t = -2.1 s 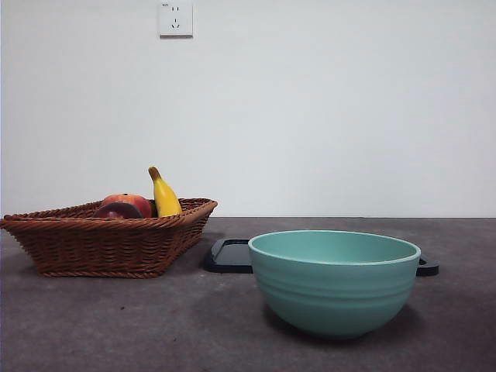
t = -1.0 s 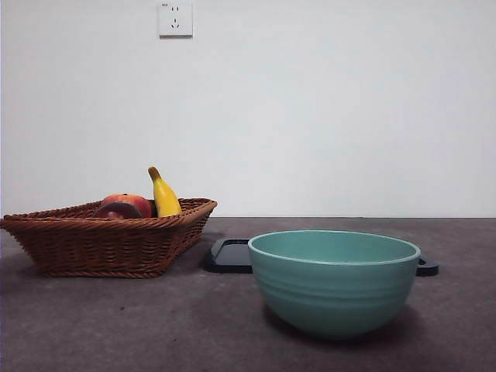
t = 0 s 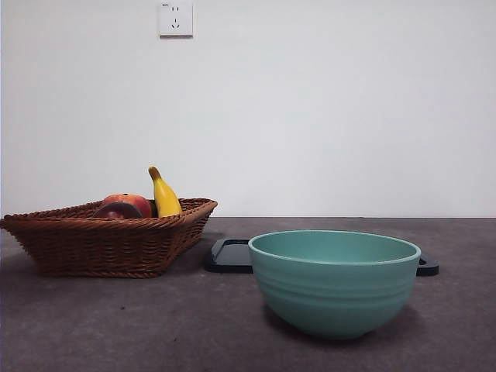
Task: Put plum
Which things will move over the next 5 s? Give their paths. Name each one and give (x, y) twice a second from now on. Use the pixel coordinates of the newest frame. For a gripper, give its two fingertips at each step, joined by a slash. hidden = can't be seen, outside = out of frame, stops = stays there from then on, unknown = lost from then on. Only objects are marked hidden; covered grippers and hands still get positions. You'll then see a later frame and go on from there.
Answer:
dark red plum: (117, 225) (117, 225) (117, 225) (117, 225) (117, 225) (117, 221) (131, 188) (211, 99) (312, 189) (332, 265) (332, 271)
left gripper: outside outside outside (63, 135)/(120, 113) (91, 209)/(145, 201) (98, 225)/(144, 221) (117, 196)/(153, 189) (194, 112)/(232, 90) (289, 198)/(336, 187) (313, 271)/(354, 276) (298, 224)/(342, 225)

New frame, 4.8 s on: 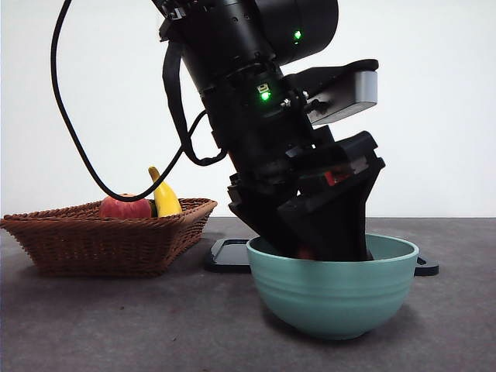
dark red plum: (332, 271) (332, 271) (332, 271) (332, 271) (332, 271) (332, 271) (334, 271) (342, 269) (315, 188) (306, 197) (305, 223)
teal bowl: (332, 284) (333, 284) (334, 284) (334, 284) (334, 284) (334, 284) (336, 283) (343, 281) (315, 198) (305, 205) (304, 231)
left gripper: (316, 274)/(360, 284) (275, 161)/(319, 154) (249, 90)/(294, 71) outside (32, 50)/(36, 0) (35, 46)/(37, 0) stops
right gripper: outside outside outside outside outside (411, 130)/(459, 167) (363, 234)/(402, 244) (381, 259)/(392, 260) (353, 182)/(361, 184) (339, 192)/(346, 194) (332, 217)/(345, 222)

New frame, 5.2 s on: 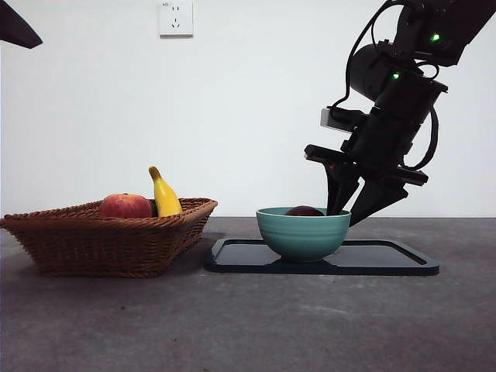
dark red plum: (304, 226) (304, 226) (304, 226) (304, 226) (304, 226) (304, 226) (304, 226) (304, 226) (304, 226) (303, 226) (295, 180)
left gripper: (37, 46)/(39, 0) (37, 46)/(39, 0) (37, 46)/(39, 0) (37, 46)/(39, 0) (64, 39)/(68, 0) (147, 57)/(163, 31) (251, 122)/(291, 103) (283, 193)/(325, 190) (289, 219)/(327, 218) (292, 227)/(327, 226) (285, 181)/(312, 177)
right gripper: (329, 219)/(346, 227) (362, 48)/(383, 58) (436, 6)/(453, 14) (474, 0)/(488, 3) stops

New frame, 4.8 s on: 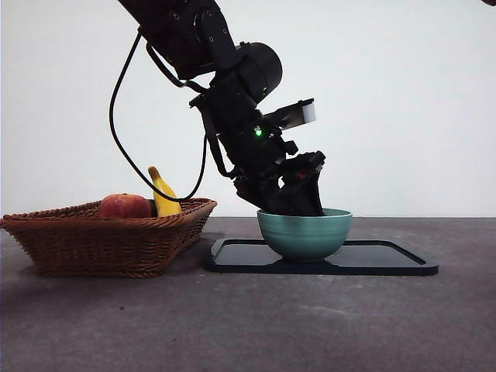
dark red plum: (305, 226) (280, 101) hidden (95, 81) (104, 171) (111, 222) stops
left gripper: (295, 228)/(322, 227) (267, 101)/(296, 92) outside (77, 80)/(113, 73) (93, 172)/(128, 169) (101, 225)/(134, 224) (93, 195)/(135, 189) (89, 78)/(128, 43) (20, 44)/(35, 8) (4, 36)/(12, 0) (10, 28)/(15, 0)
right gripper: (474, 0)/(486, 2) (474, 0)/(486, 2) (474, 0)/(486, 2) (474, 0)/(486, 2) (481, 1)/(492, 18) (484, 1)/(494, 26) (484, 1)/(494, 25) (483, 1)/(494, 25) (483, 1)/(494, 25) (473, 0)/(488, 23) (388, 61)/(420, 83)

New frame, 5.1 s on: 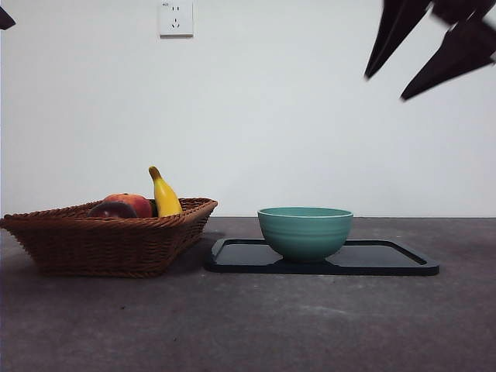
teal bowl: (305, 234) (305, 234) (305, 229) (318, 126) (350, 62) (339, 194) (324, 272) (322, 285) stops
right gripper: (367, 77)/(402, 98) (338, 175)/(371, 189) (337, 216)/(349, 220) (355, 118)/(361, 120) (399, 49)/(408, 56) (381, 169)/(392, 173) (364, 245)/(375, 247) (355, 214)/(375, 219) (360, 106)/(390, 120) (423, 0)/(443, 26) (457, 0)/(474, 24)

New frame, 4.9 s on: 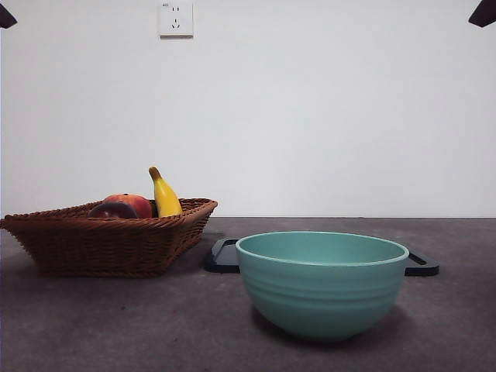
right gripper: (457, 0)/(474, 24) (457, 0)/(474, 24) (449, 0)/(462, 5) (446, 0)/(457, 2) stops

